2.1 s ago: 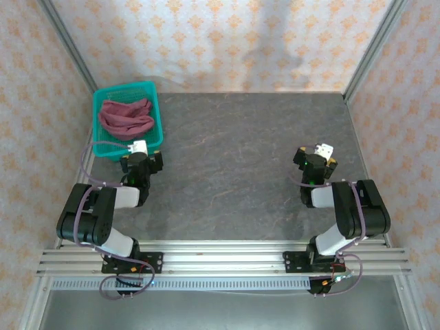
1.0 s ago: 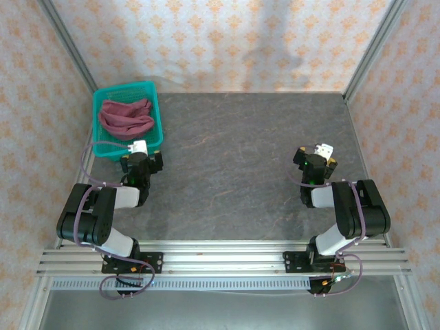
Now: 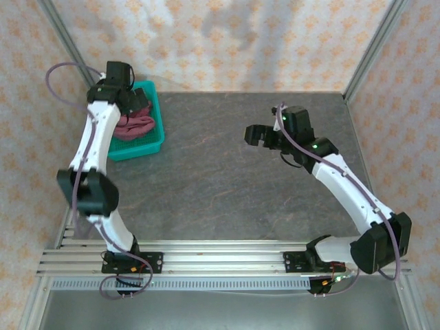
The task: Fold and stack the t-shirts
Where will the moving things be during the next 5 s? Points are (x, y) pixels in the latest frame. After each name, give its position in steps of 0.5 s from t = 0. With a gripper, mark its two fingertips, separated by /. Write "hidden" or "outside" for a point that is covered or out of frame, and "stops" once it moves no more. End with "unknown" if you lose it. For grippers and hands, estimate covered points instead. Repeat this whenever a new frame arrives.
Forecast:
pink t-shirt: (125, 119) (127, 120) (129, 118) (130, 68) (198, 72) (230, 113) (238, 135) (238, 135) (238, 134) (242, 131) (259, 126)
robot's left gripper: (112, 112)/(138, 102) (122, 140)/(142, 130) (141, 132)/(141, 131) (137, 71)/(138, 70) (194, 36)/(195, 35) (203, 137)/(225, 129) (182, 140)/(201, 130) (196, 150)/(212, 140) (204, 152)/(216, 144) (212, 140)/(212, 140) (221, 68)/(221, 68)
robot's right gripper: (249, 133)/(272, 135) (223, 142)/(245, 144) (226, 138)/(249, 140) (253, 123)/(275, 132) (280, 111)/(300, 124) (282, 142)/(301, 156) (258, 165)/(278, 175) (263, 146)/(278, 161) (262, 145)/(269, 158) (264, 135)/(265, 137) (282, 95)/(284, 97)

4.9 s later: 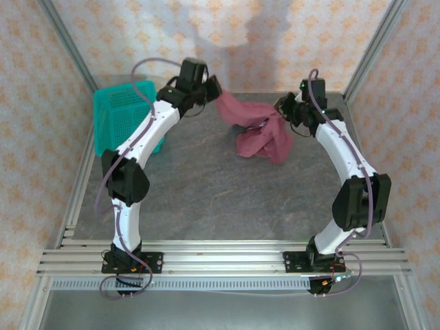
pink t-shirt: (259, 128) (260, 117) (260, 105) (246, 122) (224, 144) (222, 146) (225, 144) (229, 141) (238, 140) (238, 141) (234, 119)
robot's left gripper: (218, 90)/(218, 90) (203, 56)/(203, 56) (211, 53)/(211, 53) (188, 104)/(188, 104) (173, 146)/(173, 146) (174, 146)/(174, 146) (170, 145)/(170, 145) (162, 143)/(162, 143) (155, 142)/(155, 142) (153, 144)/(153, 144) (124, 70)/(124, 70)
robot's right gripper: (277, 106)/(278, 108) (293, 86)/(294, 87) (298, 80)/(300, 80) (267, 124)/(277, 124) (282, 150)/(296, 158) (263, 165)/(271, 171) (268, 167)/(269, 168) (291, 140)/(291, 140) (330, 145)/(330, 145) (330, 147)/(330, 147) (376, 67)/(376, 67)

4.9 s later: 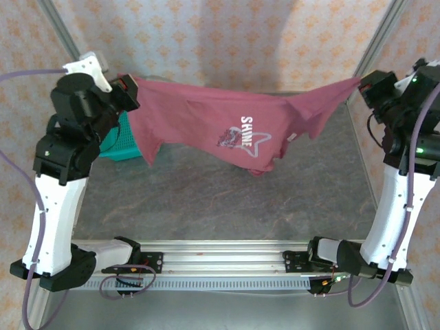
pink t-shirt: (232, 122) (239, 110) (245, 98) (248, 88) (237, 133) (220, 173) (216, 181) (219, 179) (245, 164) stops
robot's left gripper: (129, 78)/(129, 78) (130, 65)/(130, 65) (183, 36)/(183, 36) (169, 24)/(169, 24) (179, 144)/(179, 144) (143, 169)/(167, 157) (142, 166)/(166, 154) (153, 160)/(175, 150) (135, 150)/(158, 137) (134, 162)/(157, 148) (158, 202)/(179, 189)
robot's right gripper: (367, 77)/(367, 77) (390, 50)/(390, 50) (351, 39)/(351, 39) (373, 23)/(373, 23) (329, 153)/(329, 153) (329, 160)/(338, 178) (292, 156)/(301, 167) (281, 159)/(285, 164) (307, 135)/(310, 145) (323, 119)/(335, 137) (318, 197)/(330, 217)

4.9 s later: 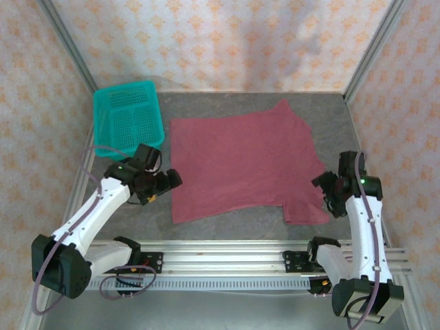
robot's left gripper: (155, 195)/(177, 184) (164, 211)/(181, 200) (173, 220)/(182, 215) (176, 217)/(177, 217) (176, 216)/(177, 216) (181, 204)/(181, 204) (179, 196)/(179, 196) (176, 200)/(176, 200) (174, 201)/(174, 201) (171, 198)/(171, 198) (168, 196)/(168, 196)
robot's right gripper: (318, 186)/(331, 206) (316, 212)/(325, 229) (314, 221)/(321, 234) (313, 221)/(318, 231) (316, 216)/(316, 216) (318, 209)/(318, 209) (317, 207)/(317, 207) (315, 216)/(322, 228) (317, 210)/(325, 222) (314, 216)/(315, 218) (318, 204)/(318, 204)

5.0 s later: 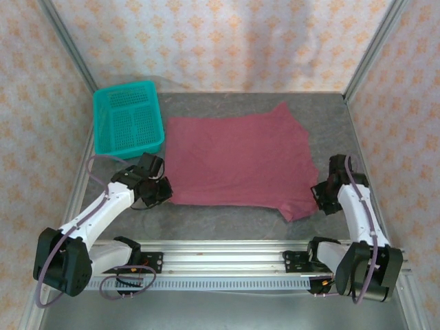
pink t-shirt: (243, 161) (242, 155) (241, 150) (241, 149) stops
robot's left gripper: (168, 196)/(168, 196) (169, 188)/(169, 188) (170, 172)/(170, 172) (169, 171)/(169, 171) (169, 169)/(169, 169) (167, 157)/(178, 153) (167, 144)/(183, 136) (178, 169)/(193, 162) (177, 171)/(192, 163) (176, 177)/(190, 170) (174, 180)/(189, 173)
robot's right gripper: (319, 204)/(319, 204) (318, 180)/(318, 180) (316, 165)/(316, 165) (313, 158)/(313, 158) (310, 152)/(310, 152) (301, 141)/(302, 143) (293, 116)/(295, 128) (283, 161)/(287, 171) (282, 163)/(283, 167) (281, 145)/(281, 145) (269, 125)/(272, 135)

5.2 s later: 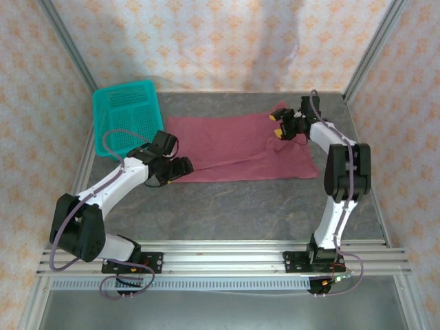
robot's left gripper: (174, 178)/(189, 171) (176, 176)/(192, 170) (173, 178)/(189, 171) (172, 179)/(188, 173) (172, 180)/(188, 174) (172, 181)/(188, 175) (174, 179)/(189, 173) (182, 173)/(190, 168) (178, 171)/(185, 166) (180, 160)/(182, 159) (178, 149)/(182, 146)
robot's right gripper: (271, 118)/(275, 130) (272, 130)/(280, 138) (268, 134)/(276, 138) (268, 137)/(272, 139) (268, 136)/(268, 136) (260, 135)/(262, 135) (257, 123)/(273, 129) (260, 162)/(275, 168) (261, 164)/(274, 170) (264, 169)/(277, 174) (266, 168)/(279, 174)

